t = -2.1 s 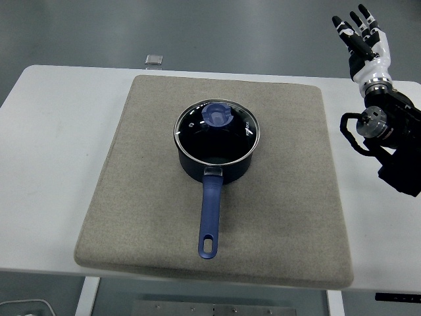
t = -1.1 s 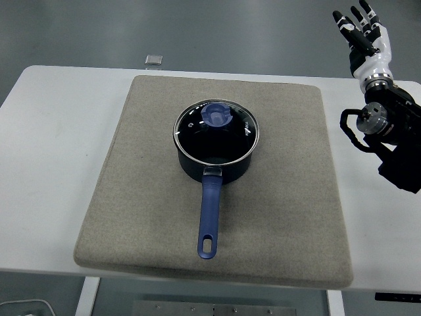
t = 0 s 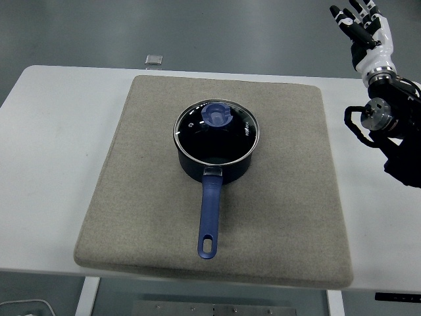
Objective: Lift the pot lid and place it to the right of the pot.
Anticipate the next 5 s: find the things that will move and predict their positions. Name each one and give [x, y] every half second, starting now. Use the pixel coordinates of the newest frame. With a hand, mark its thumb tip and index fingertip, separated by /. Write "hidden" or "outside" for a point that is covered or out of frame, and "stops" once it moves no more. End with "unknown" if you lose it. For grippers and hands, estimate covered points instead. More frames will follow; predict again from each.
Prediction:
white and black robot hand: [332, 8]/[349, 0] [332, 8]/[346, 0] [310, 12]/[324, 0] [308, 13]/[319, 0] [296, 17]/[298, 1] [269, 55]/[255, 7] [253, 88]/[223, 38] [248, 108]/[211, 64] [247, 119]/[208, 83] [246, 124]/[200, 94] [237, 128]/[188, 98]

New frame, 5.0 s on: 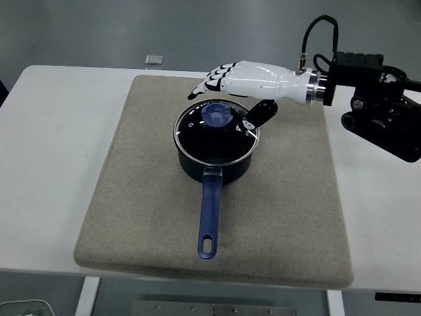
white and black robot hand: [237, 128]/[188, 98] [235, 134]/[190, 105] [232, 136]/[193, 108] [231, 137]/[193, 107] [234, 132]/[190, 103] [237, 127]/[188, 100] [240, 127]/[192, 101] [240, 129]/[193, 103] [234, 131]/[190, 106] [229, 132]/[187, 109] [228, 134]/[189, 114]

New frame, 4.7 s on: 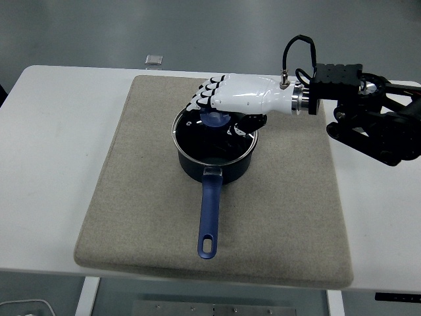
glass lid with blue knob: [215, 132] [216, 132] [220, 133] stops
white and black robot hand: [228, 133]/[186, 110] [227, 134]/[192, 118] [224, 136]/[198, 123] [222, 136]/[201, 127] [217, 132]/[197, 124] [220, 137]/[182, 119] [229, 137]/[179, 117] [235, 133]/[184, 113] [240, 128]/[187, 107] [241, 132]/[189, 113] [239, 130]/[188, 112]

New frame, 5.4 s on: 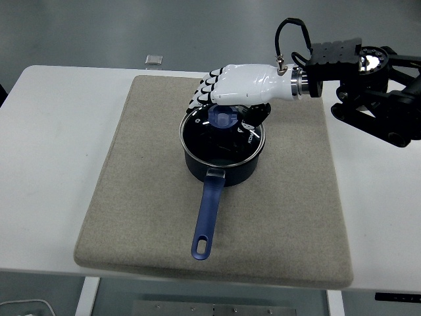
glass lid with blue knob: [222, 133] [222, 133] [222, 133] [223, 134] [224, 133] [222, 126] [223, 114] [243, 92] [265, 72] [286, 77] [296, 94]
white and black robot hand: [238, 130]/[187, 112] [238, 131]/[192, 113] [237, 131]/[199, 115] [238, 132]/[205, 119] [239, 131]/[206, 119] [238, 124]/[205, 112] [239, 113]/[206, 99] [254, 92]/[229, 79] [272, 73]/[253, 61] [293, 78]/[274, 66] [302, 94]/[284, 84]

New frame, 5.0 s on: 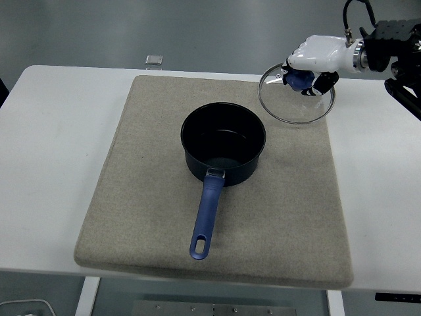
glass lid with blue knob: [296, 92] [299, 105] [300, 115] [299, 123] [296, 127] [294, 130] stops
white and black robot hand: [302, 93]/[284, 82] [304, 105]/[287, 96] [305, 115]/[288, 105] [305, 123]/[288, 114] [301, 127]/[284, 117] [300, 130]/[276, 115] [305, 132]/[271, 107] [311, 127]/[277, 102] [315, 114]/[280, 88] [310, 96]/[275, 68] [298, 67]/[267, 32]

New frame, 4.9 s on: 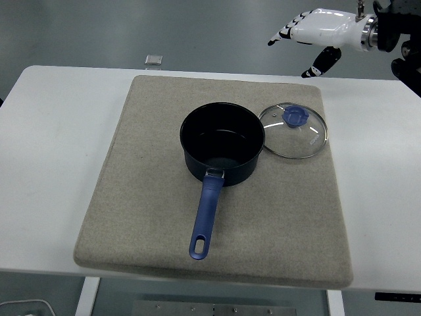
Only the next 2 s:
white and black robot hand: [302, 76]/[268, 44] [286, 34]/[263, 0] [284, 6]/[272, 0] [290, 0]/[292, 0] [293, 0]/[299, 0]

